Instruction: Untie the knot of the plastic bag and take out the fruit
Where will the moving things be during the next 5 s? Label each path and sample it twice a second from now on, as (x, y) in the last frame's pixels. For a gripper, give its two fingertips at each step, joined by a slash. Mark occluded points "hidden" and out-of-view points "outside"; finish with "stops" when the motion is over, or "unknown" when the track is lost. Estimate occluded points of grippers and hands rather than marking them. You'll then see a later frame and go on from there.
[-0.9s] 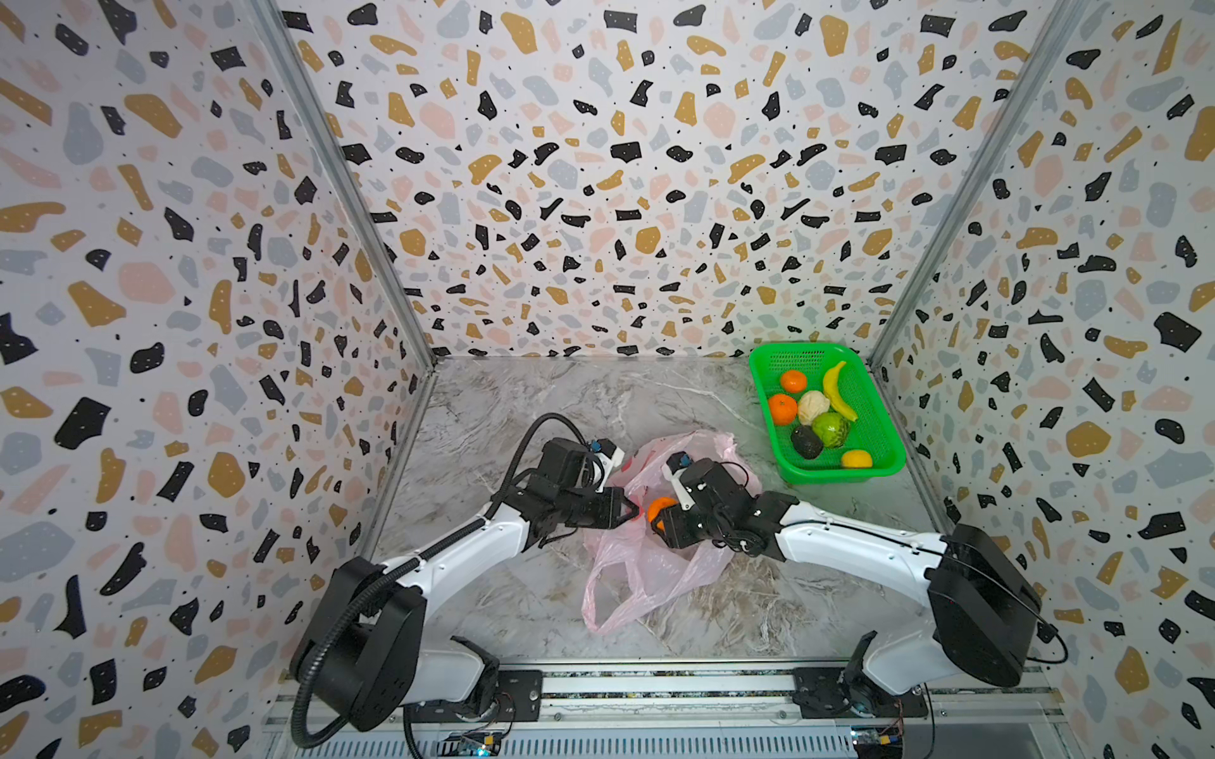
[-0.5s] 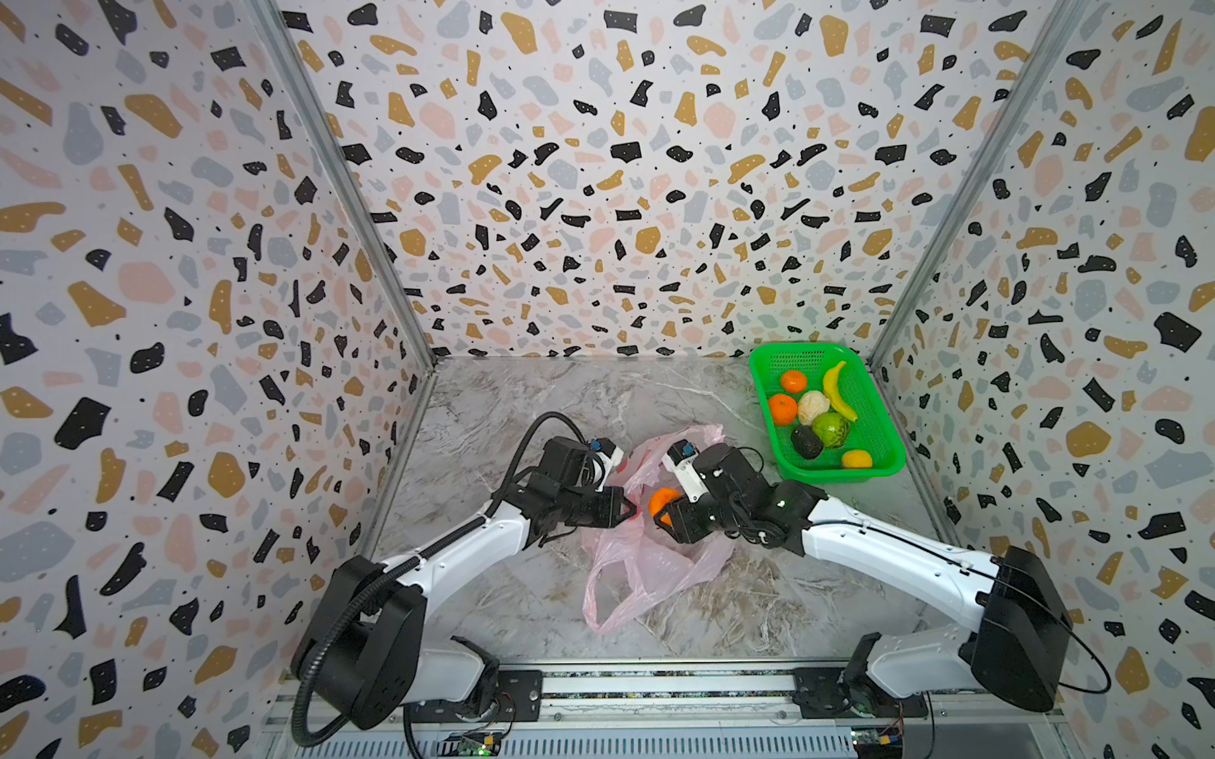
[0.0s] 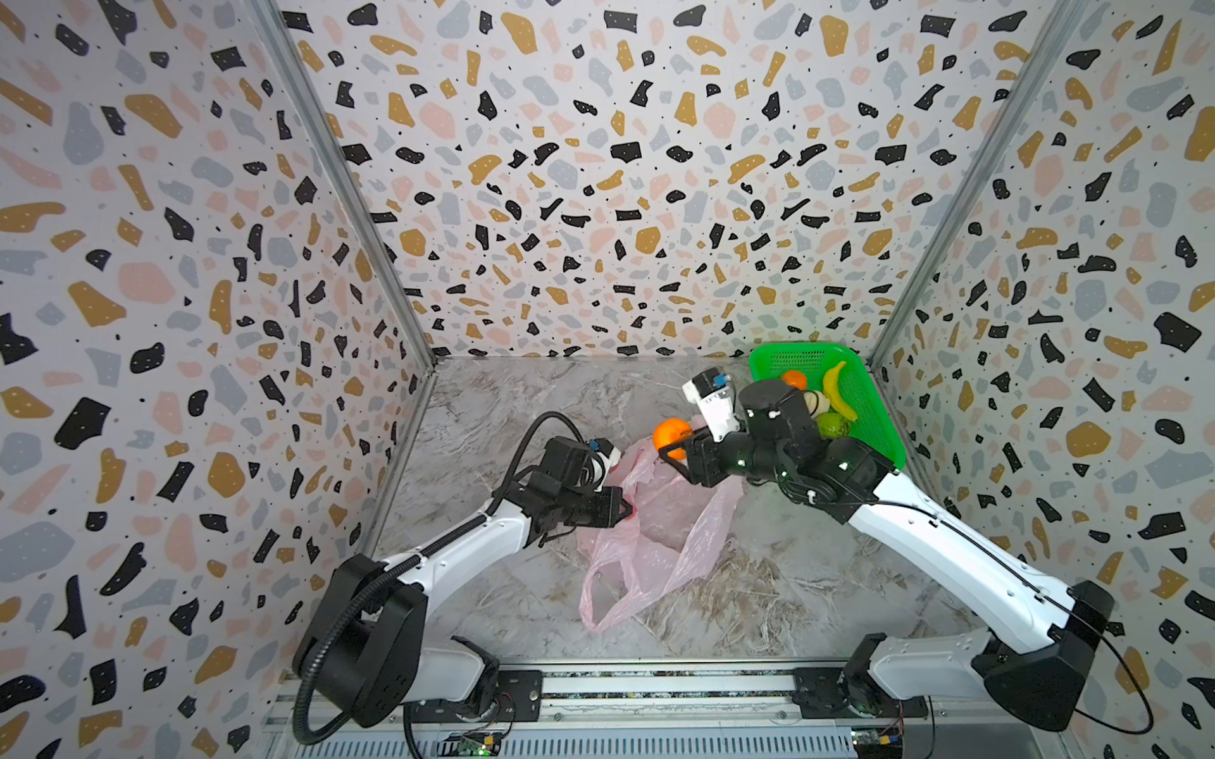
orange fruit: (672, 438) (782, 378) (818, 400) hidden (860, 425) hidden hidden hidden (860, 425) (858, 434) (856, 438)
pink plastic bag: (657, 528) (657, 518) (656, 516) (655, 516) (651, 513) (645, 479) (639, 442) stops
robot's left gripper: (631, 512)/(632, 512) (627, 515)/(628, 515) (627, 515)/(628, 515) (627, 513)/(628, 513) (623, 510)/(624, 510) (621, 466)/(622, 466) (602, 439)/(630, 441) (541, 417)/(593, 421) (464, 476)/(518, 467) stops
robot's right gripper: (661, 451)/(683, 440) (766, 383)/(788, 385) (818, 407)/(840, 415) (832, 417)/(864, 430) (842, 401)/(878, 415) (815, 404)/(851, 414) (802, 417)/(840, 427) (784, 430)/(828, 436) (785, 466)/(831, 463) stops

